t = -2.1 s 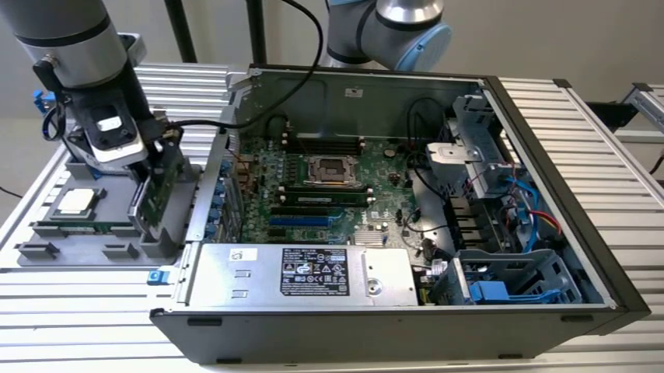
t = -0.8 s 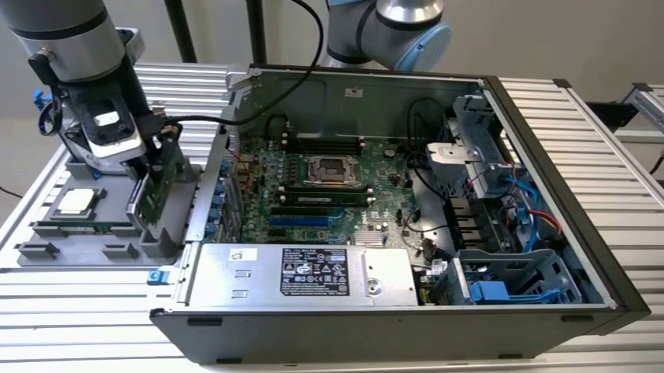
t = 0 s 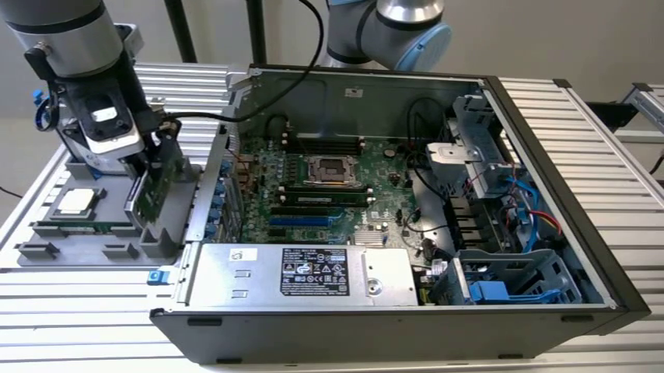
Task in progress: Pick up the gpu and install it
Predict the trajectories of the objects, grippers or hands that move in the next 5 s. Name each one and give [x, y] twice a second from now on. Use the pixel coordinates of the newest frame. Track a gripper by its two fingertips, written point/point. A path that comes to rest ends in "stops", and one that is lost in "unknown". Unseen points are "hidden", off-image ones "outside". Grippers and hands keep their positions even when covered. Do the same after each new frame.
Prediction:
green graphics card: [153, 186] [152, 185] [151, 184] [150, 183] [150, 182] [149, 180] [148, 178] [147, 176] [146, 174] stops
gripper: [149, 177]/[149, 177] [148, 175]/[148, 175] [147, 173]/[147, 173] [147, 172]/[147, 172] [147, 172]/[147, 172] [146, 171]/[146, 171] [145, 169]/[145, 169] [144, 167]/[144, 167] [143, 165]/[143, 165] stops

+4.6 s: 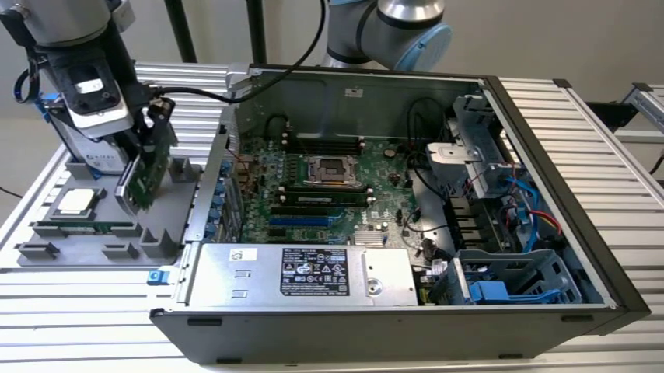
green graphics card: [145, 171] [145, 169] [144, 167] [142, 164] [142, 161] [141, 159] [139, 157] [138, 155] stops
gripper: [142, 162]/[142, 162] [141, 160]/[141, 160] [140, 158]/[140, 158] [139, 155]/[139, 155] [138, 153]/[138, 153] [137, 151]/[137, 151] [135, 148]/[135, 148] [134, 146]/[134, 146] stops

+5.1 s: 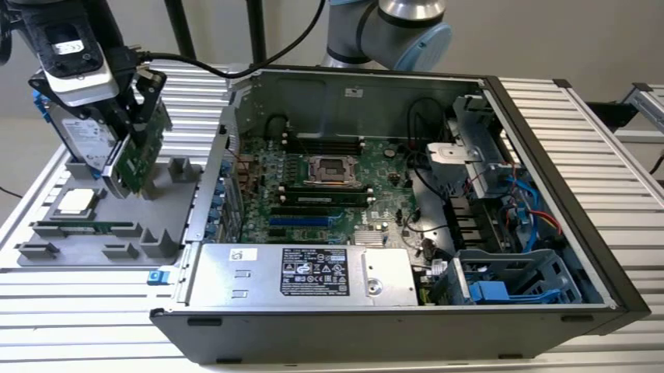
green graphics card: [136, 150] [136, 149] [135, 147] [135, 146] [134, 144] [133, 143] [132, 141] [131, 139] [130, 137] stops
gripper: [133, 143]/[133, 143] [132, 142]/[132, 142] [131, 140]/[131, 140] [131, 138]/[131, 138] [130, 136]/[130, 136] [129, 135]/[129, 135] [128, 133]/[128, 133] [127, 131]/[127, 131] stops

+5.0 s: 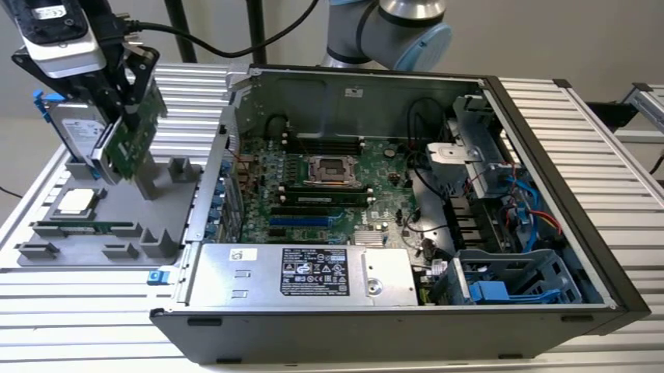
green graphics card: [129, 134] [128, 132] [127, 131] [127, 130] [125, 128] [124, 127] [123, 125] stops
gripper: [125, 126]/[125, 126] [124, 125]/[124, 125] [123, 123]/[123, 123] [123, 122]/[123, 122] [122, 121]/[122, 121] [121, 118]/[121, 118] [120, 117]/[120, 117] [119, 115]/[119, 115] stops

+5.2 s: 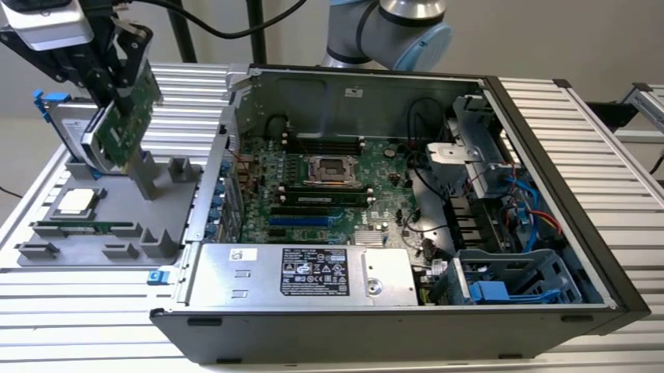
green graphics card: [121, 120] [121, 120] [121, 119] [120, 117] [119, 115] [118, 112] [116, 109] [115, 107] [114, 104] stops
gripper: [117, 111]/[117, 111] [117, 111]/[117, 111] [117, 110]/[117, 110] [116, 108]/[116, 108] [115, 107]/[115, 107] [114, 104]/[114, 104] [112, 101]/[112, 101] [111, 98]/[111, 98] [110, 96]/[110, 96] stops

